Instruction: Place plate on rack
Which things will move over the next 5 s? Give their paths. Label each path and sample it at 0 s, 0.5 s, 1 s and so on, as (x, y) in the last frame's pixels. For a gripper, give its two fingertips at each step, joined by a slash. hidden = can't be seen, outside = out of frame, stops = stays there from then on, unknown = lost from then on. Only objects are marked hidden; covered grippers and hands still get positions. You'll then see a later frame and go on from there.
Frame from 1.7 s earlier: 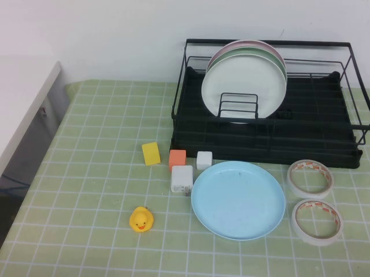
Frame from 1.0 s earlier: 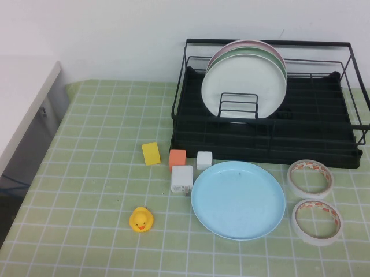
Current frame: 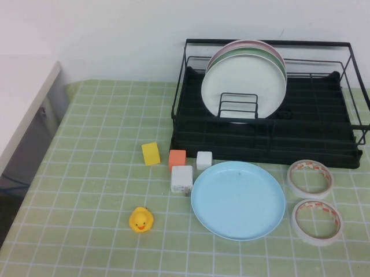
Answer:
light blue plate: (238, 200) (238, 200) (238, 200) (238, 200) (239, 201) (245, 209) (253, 213) (263, 190) (273, 156) stops
white tape roll: (317, 222) (317, 222) (317, 222) (317, 222) (317, 222) (320, 224) (326, 225) (335, 227) stops
robot's left gripper: outside (60, 178)/(60, 178) (145, 183)/(146, 183) (177, 198)/(199, 201) (189, 199)/(208, 199) (200, 209)/(217, 211) (211, 213)/(212, 213) (214, 191)/(214, 191) (222, 140)/(222, 140) (210, 144)/(211, 144) (212, 134)/(212, 134)
robot's right gripper: outside outside outside outside outside outside outside outside outside (356, 124)/outside (291, 168)/(303, 165)

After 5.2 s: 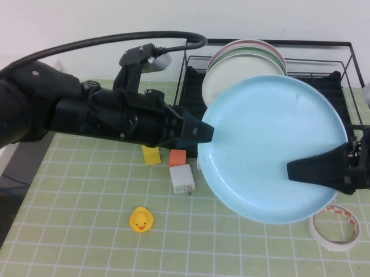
light blue plate: (273, 149) (280, 114) (277, 87) (259, 72) (245, 61) (242, 61) (241, 67) (242, 81) (243, 95) stops
robot's left gripper: (212, 136)/(212, 136) (194, 135)/(213, 138) (103, 125)/(104, 125) (84, 198)/(84, 198) (76, 211)/(76, 211) (76, 214)/(76, 214) (75, 215)/(75, 215) (76, 218)/(77, 218) (81, 230)/(82, 230) (33, 248)/(33, 248) outside
robot's right gripper: (287, 171)/(291, 169) (292, 152)/(296, 148) (286, 76)/(290, 71) (271, 46)/(273, 39) (261, 62)/(264, 57) (258, 66)/(261, 61) (258, 66)/(261, 61) (261, 75)/(263, 70) (258, 71)/(268, 56) (286, 50)/(293, 42) (268, 31)/(268, 31)

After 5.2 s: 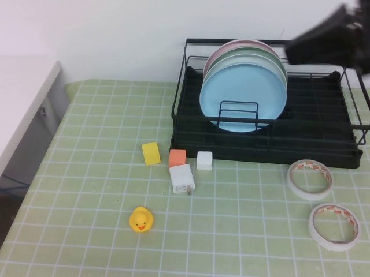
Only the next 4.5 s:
robot's right gripper: (290, 56)/(290, 56) outside outside outside outside outside stops

